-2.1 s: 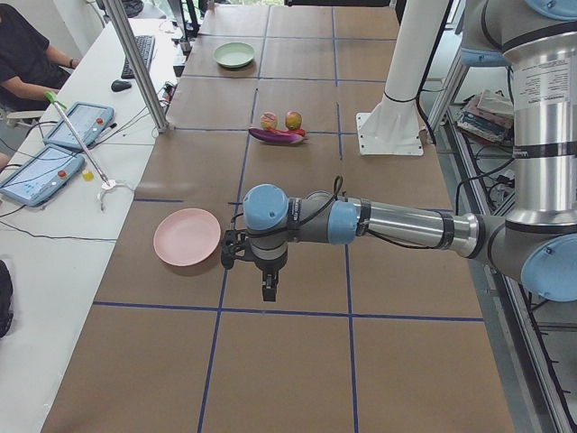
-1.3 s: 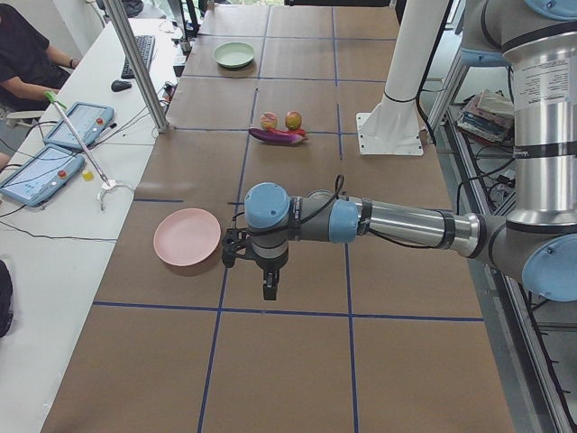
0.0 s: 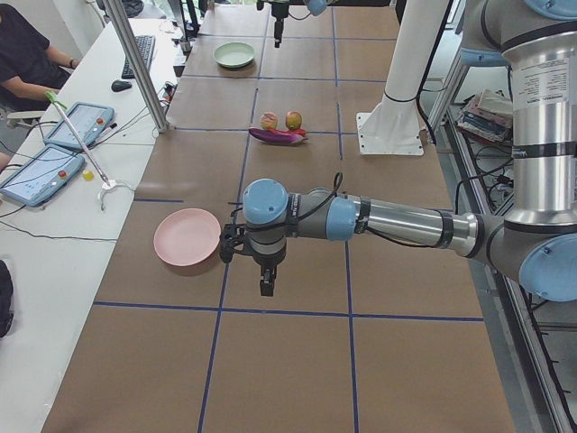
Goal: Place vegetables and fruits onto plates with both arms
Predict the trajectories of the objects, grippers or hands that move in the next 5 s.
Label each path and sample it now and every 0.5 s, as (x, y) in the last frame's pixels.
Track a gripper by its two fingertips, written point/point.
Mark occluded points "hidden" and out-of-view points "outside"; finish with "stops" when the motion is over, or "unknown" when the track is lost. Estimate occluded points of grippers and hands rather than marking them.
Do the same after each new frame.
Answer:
yellow-red pomegranate: (293, 120) (293, 120) (293, 120) (293, 120) (293, 120) (289, 105) (283, 85) (266, 62) (243, 42) (238, 38) (241, 44)
robot's left gripper: (269, 291)/(272, 259) (269, 287)/(272, 255) (269, 282)/(273, 250) (269, 282)/(273, 250) (269, 282)/(273, 250) (269, 282)/(273, 250) (269, 281)/(273, 250) (267, 280)/(271, 249) (263, 250)/(273, 222) (259, 186)/(267, 163) (272, 152)/(279, 133)
robot's right gripper: (277, 48)/(279, 43) (281, 84)/(283, 78) (280, 109)/(282, 100) (287, 120)/(289, 110) (292, 125)/(293, 115) (291, 123)/(292, 114) (287, 92)/(288, 82) (260, 62)/(260, 51) (239, 44)/(239, 34) stops

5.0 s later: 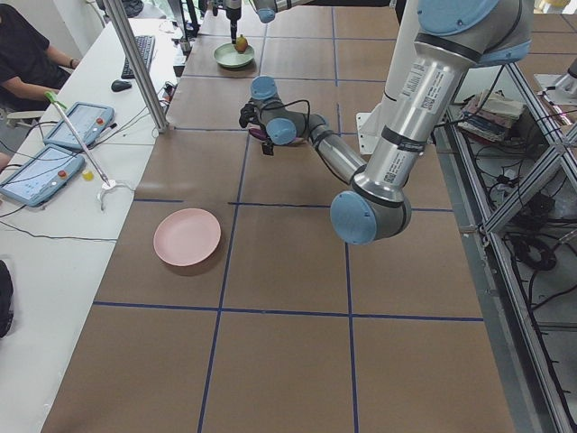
purple eggplant: (276, 136) (276, 136) (276, 137) (271, 138) (253, 151) (219, 191) (186, 229) (185, 235) (185, 240) stops
robot's left gripper: (272, 154)/(278, 135) (272, 143)/(277, 127) (277, 147)/(282, 133) (277, 148)/(280, 139) (258, 147)/(260, 141) (208, 186)/(210, 180) (191, 236)/(193, 229) (187, 244)/(191, 225) (185, 240)/(188, 220) (185, 240)/(189, 220) (187, 231)/(190, 211)
robot's right gripper: (234, 45)/(234, 34) (237, 43)/(236, 33) (238, 43)/(237, 33) (238, 44)/(238, 34) (238, 46)/(239, 36) (253, 66)/(256, 58) (273, 87)/(277, 80) (278, 98)/(282, 91) (271, 112)/(278, 104) (264, 120)/(271, 112) (262, 127)/(270, 118)

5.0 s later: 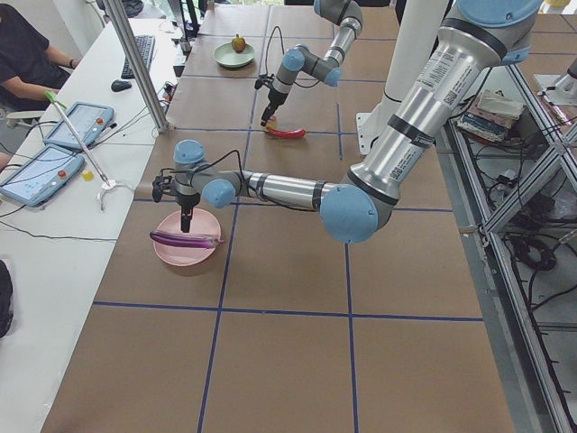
pink-yellow peach: (269, 122) (267, 116) (262, 104) (247, 76) (234, 48) (237, 50) stops
red chili pepper: (287, 133) (287, 133) (287, 133) (287, 133) (287, 133) (287, 133) (281, 134) (263, 135) (235, 166) (206, 199) (179, 230)
robot's left gripper: (186, 233)/(189, 212) (219, 197)/(219, 179) (266, 152)/(265, 134) (286, 138)/(286, 123) (290, 140)/(292, 127) (292, 139)/(293, 129) (292, 136)/(293, 133) (275, 135)/(276, 132) (220, 166)/(221, 163) (178, 218)/(180, 214) (180, 227)/(186, 216)
robot's right gripper: (262, 127)/(269, 118) (262, 125)/(268, 117) (246, 90)/(250, 81) (230, 62)/(233, 52) (230, 56)/(232, 44) (233, 56)/(234, 44) (232, 56)/(233, 42) (230, 55)/(231, 41) (239, 49)/(239, 37) (252, 43)/(252, 32) (256, 43)/(255, 33)

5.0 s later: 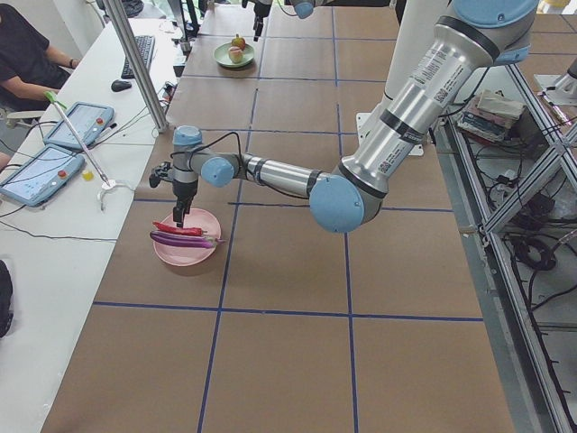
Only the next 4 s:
robot's left gripper: (179, 228)/(185, 217) (199, 223)/(207, 203) (197, 248)/(210, 223) (201, 286)/(217, 257) (218, 292)/(229, 259) (239, 297)/(247, 264) (253, 306)/(262, 274) stops
robot's right gripper: (255, 43)/(255, 33) (269, 43)/(268, 34) (271, 26)/(270, 18) (284, 4)/outside (298, 0)/outside stops

